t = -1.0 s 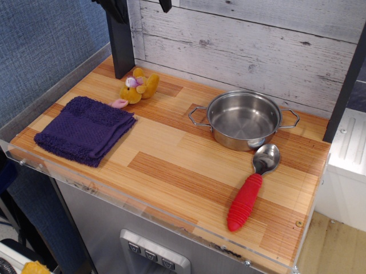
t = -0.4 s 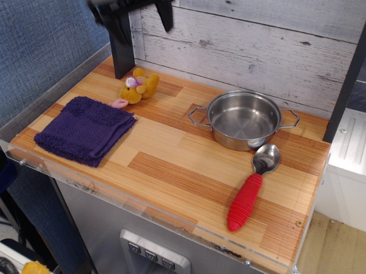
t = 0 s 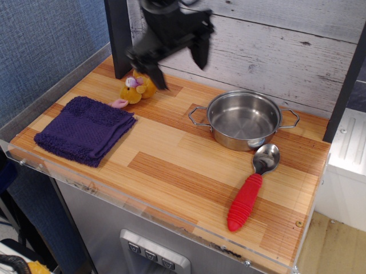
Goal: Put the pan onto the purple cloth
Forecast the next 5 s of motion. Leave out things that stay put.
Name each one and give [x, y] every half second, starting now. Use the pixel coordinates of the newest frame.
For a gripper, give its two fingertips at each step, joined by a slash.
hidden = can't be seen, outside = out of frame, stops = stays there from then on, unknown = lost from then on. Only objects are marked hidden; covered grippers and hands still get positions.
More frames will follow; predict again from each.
steel pan with two handles: [244, 120] [244, 120] [244, 120] [246, 120] [254, 120] [253, 107] [250, 69] [178, 56] [89, 75] [68, 94] [67, 111]
black robot gripper: [164, 90]/[202, 68] [195, 130]/[230, 105] [214, 158]/[244, 135] [220, 151]/[242, 136] [230, 146]/[239, 136] [225, 130]/[235, 121] [216, 95]/[227, 84] [143, 87]/[155, 76] [56, 107]/[67, 95] [36, 124]/[47, 114] [35, 138]/[46, 129]

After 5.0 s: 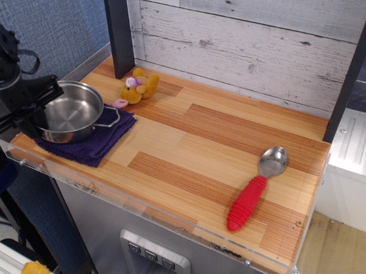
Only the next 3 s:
steel pan with two handles: [67, 111] [73, 112] [81, 112] stops
black robot gripper: [35, 138]/[46, 129] [43, 139]/[54, 130] [53, 143]/[65, 134] [46, 149]/[72, 130] [35, 147]/[76, 125] [48, 93]/[92, 73] [57, 62]/[104, 43]

